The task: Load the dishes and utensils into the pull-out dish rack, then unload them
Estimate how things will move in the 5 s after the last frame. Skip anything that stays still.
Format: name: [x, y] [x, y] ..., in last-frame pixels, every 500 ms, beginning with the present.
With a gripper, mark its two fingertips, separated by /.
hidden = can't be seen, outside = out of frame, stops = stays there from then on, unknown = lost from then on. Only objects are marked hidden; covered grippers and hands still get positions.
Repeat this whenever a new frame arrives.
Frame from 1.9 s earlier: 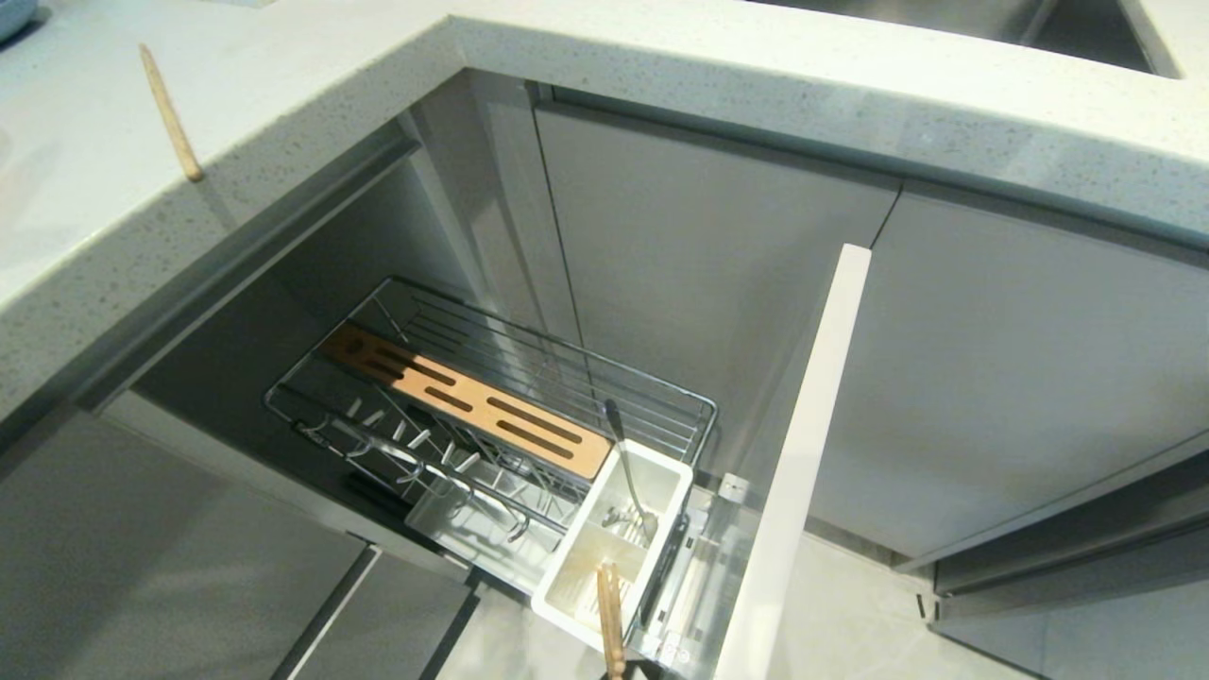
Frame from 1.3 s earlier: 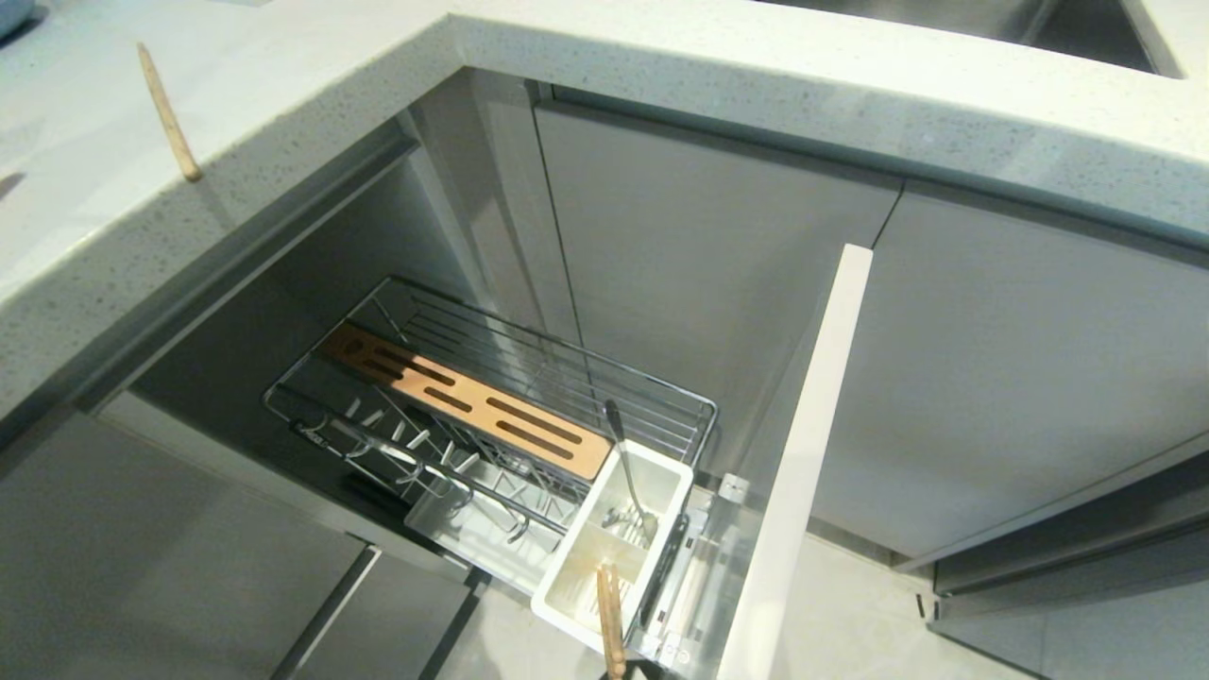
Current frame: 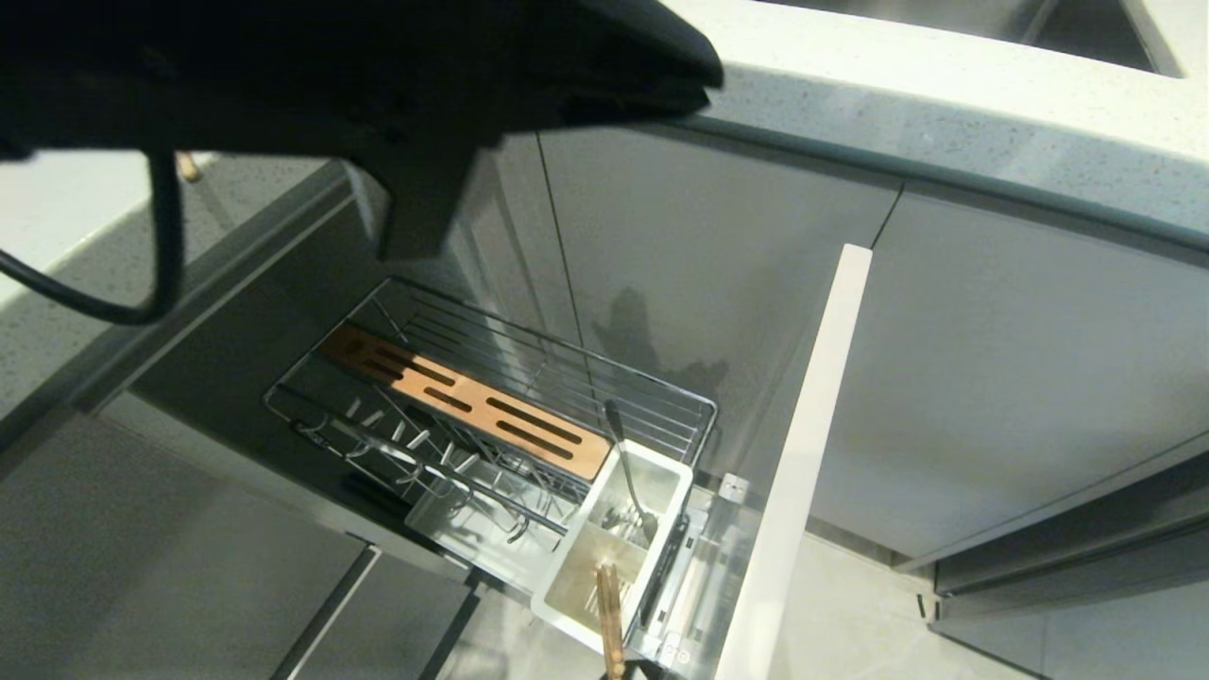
pull-out dish rack drawer: [563, 465] [563, 465] hidden [561, 464] [529, 453] [458, 425] [390, 396] [353, 375] [348, 365] [342, 356] [340, 351]
robot's left gripper: [726, 79]/[730, 74] [908, 395]/[913, 395] [905, 498]/[910, 498] [867, 520]/[871, 521] [795, 492]/[799, 493] [726, 456]/[730, 456] [616, 418]/[619, 419] [524, 375]/[526, 376] [412, 319]/[415, 319] [414, 308]/[417, 308] [249, 148]/[253, 147]

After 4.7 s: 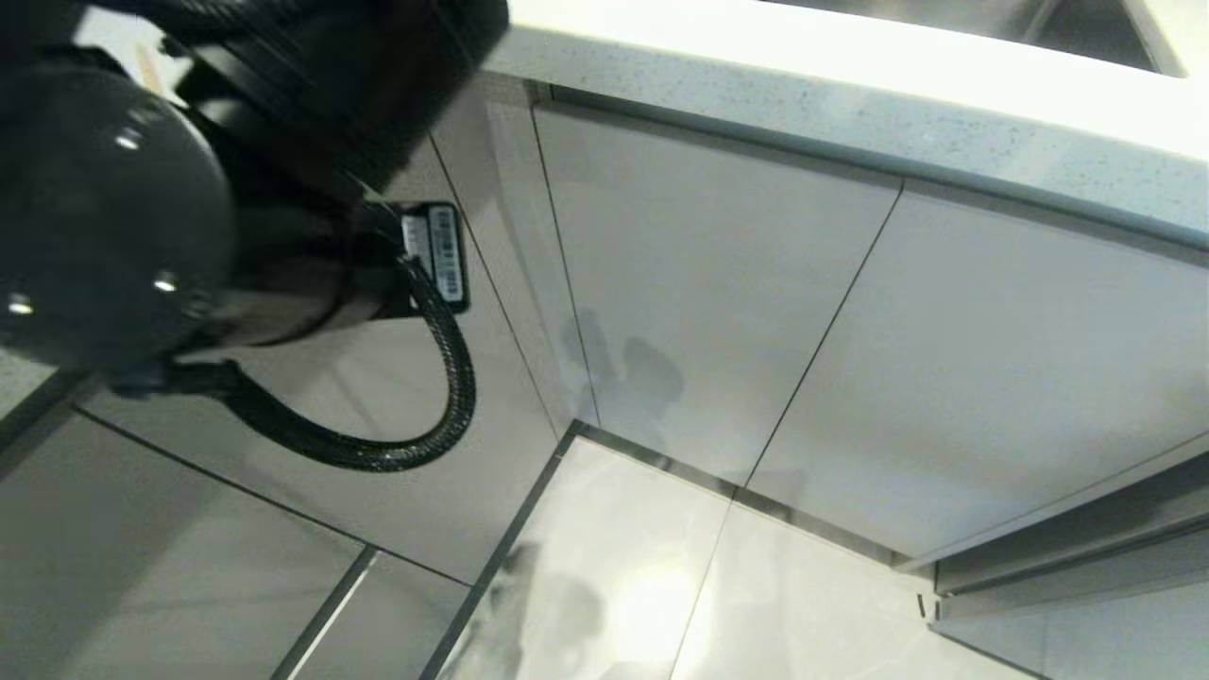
pull-out dish rack drawer: [340, 351] [340, 351] [340, 351] [340, 351] [340, 351] [340, 351] [340, 351] [340, 351] [340, 351] [358, 362] [396, 388]
robot's left gripper: [387, 270]/[390, 270] outside outside outside outside outside outside stops

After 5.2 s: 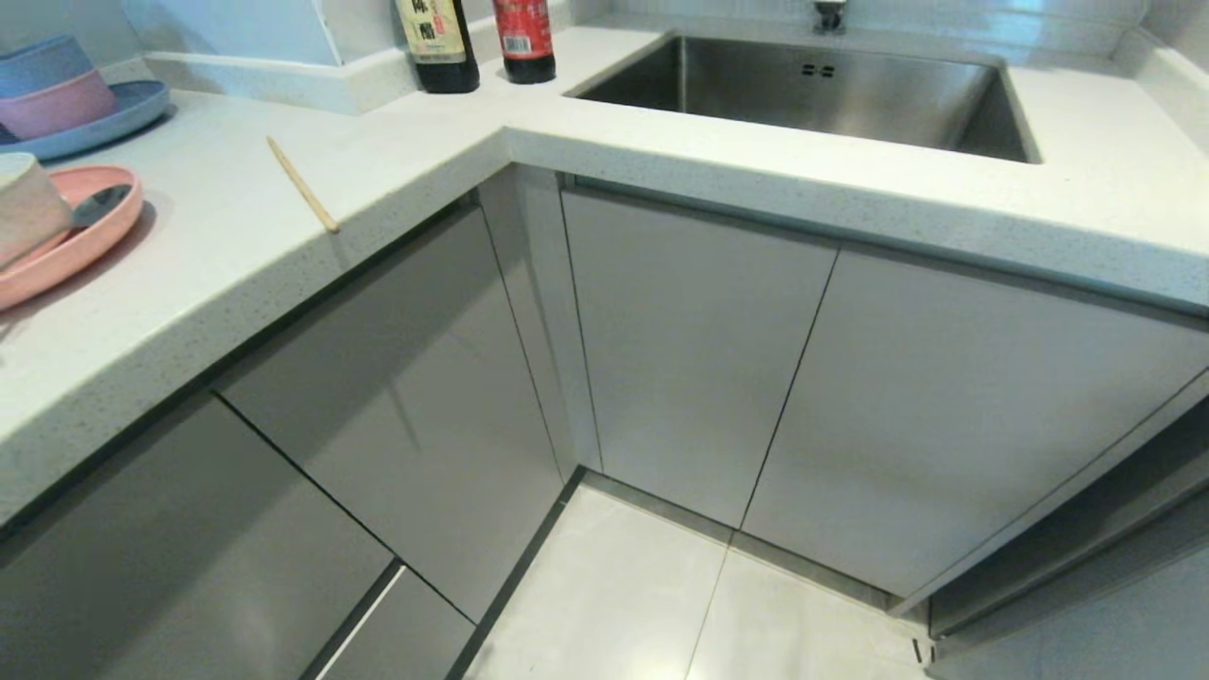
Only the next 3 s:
pull-out dish rack drawer: [412, 400] [437, 427] [460, 452] [468, 468] [474, 482] stops

